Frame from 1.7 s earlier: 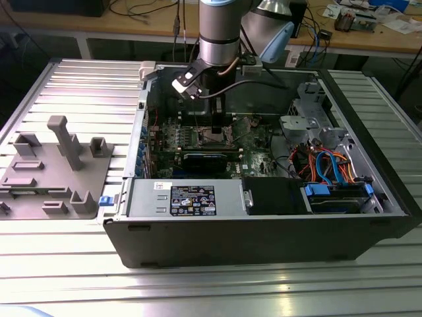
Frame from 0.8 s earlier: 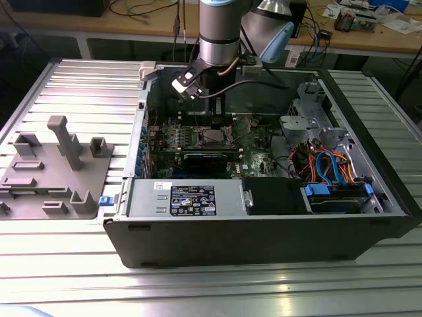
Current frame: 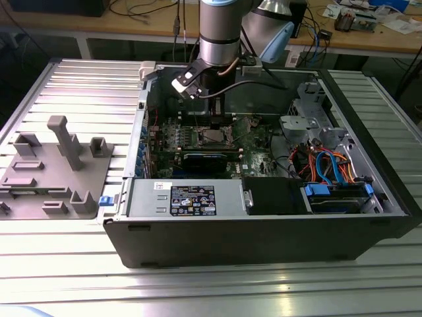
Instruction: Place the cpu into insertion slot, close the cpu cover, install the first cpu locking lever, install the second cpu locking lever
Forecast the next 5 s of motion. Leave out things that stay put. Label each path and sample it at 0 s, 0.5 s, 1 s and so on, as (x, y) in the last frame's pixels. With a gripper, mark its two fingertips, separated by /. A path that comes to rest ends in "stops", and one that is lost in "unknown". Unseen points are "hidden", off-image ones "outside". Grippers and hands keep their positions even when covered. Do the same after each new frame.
gripper: (214, 128)/(214, 128) (214, 128)/(214, 128) (214, 128)/(214, 128) (215, 124)/(215, 124) (216, 119)/(216, 119) (218, 118)/(218, 118) (224, 118)/(224, 118) (224, 117)/(224, 117) (234, 117)/(234, 117) (237, 117)/(237, 117) (239, 117)/(239, 117)

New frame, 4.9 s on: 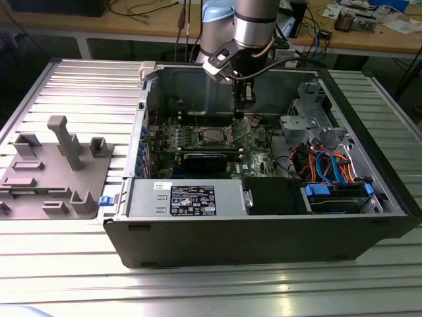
metal CPU socket cover: (240, 129) (240, 129) (240, 129) (240, 129) (239, 129) (238, 128) (236, 127) (235, 127) (233, 126) stops
gripper: (238, 117)/(238, 117) (245, 118)/(245, 118) (254, 119)/(254, 119) (259, 123)/(259, 123) (254, 124)/(254, 124) (252, 124)/(252, 124) (252, 124)/(252, 124) (250, 124)/(250, 124) (246, 124)/(246, 124) (243, 124)/(243, 124) (242, 124)/(242, 124)

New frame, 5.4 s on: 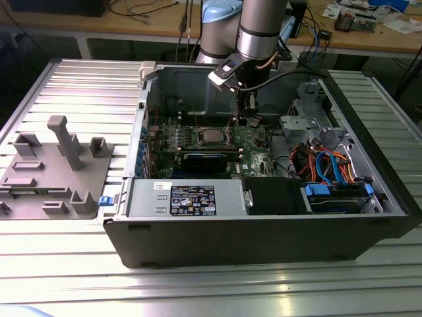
metal CPU socket cover: (231, 125) (230, 125) (230, 125) (229, 125) (229, 125) (228, 125) (224, 128) (214, 135) stops
gripper: (241, 124)/(241, 124) (241, 124)/(241, 124) (240, 124)/(240, 124) (239, 124)/(239, 124) (238, 124)/(238, 124) (237, 124)/(237, 124) (236, 124)/(236, 124) (236, 124)/(236, 124) (235, 124)/(235, 124) (225, 125)/(225, 125) (216, 129)/(216, 128)

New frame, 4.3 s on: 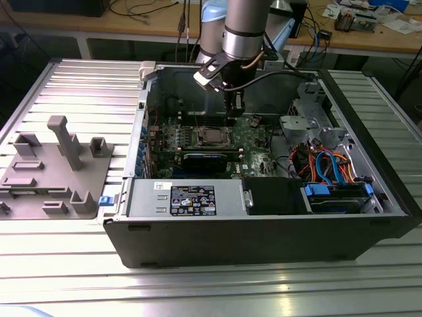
gripper: (229, 124)/(229, 124) (221, 127)/(221, 127) (210, 130)/(210, 130) (206, 132)/(206, 132) (205, 135)/(205, 135) (209, 134)/(209, 134) (214, 135)/(214, 135) (214, 135)/(214, 135) (214, 135)/(214, 135) (214, 135)/(214, 135) (215, 130)/(215, 130)

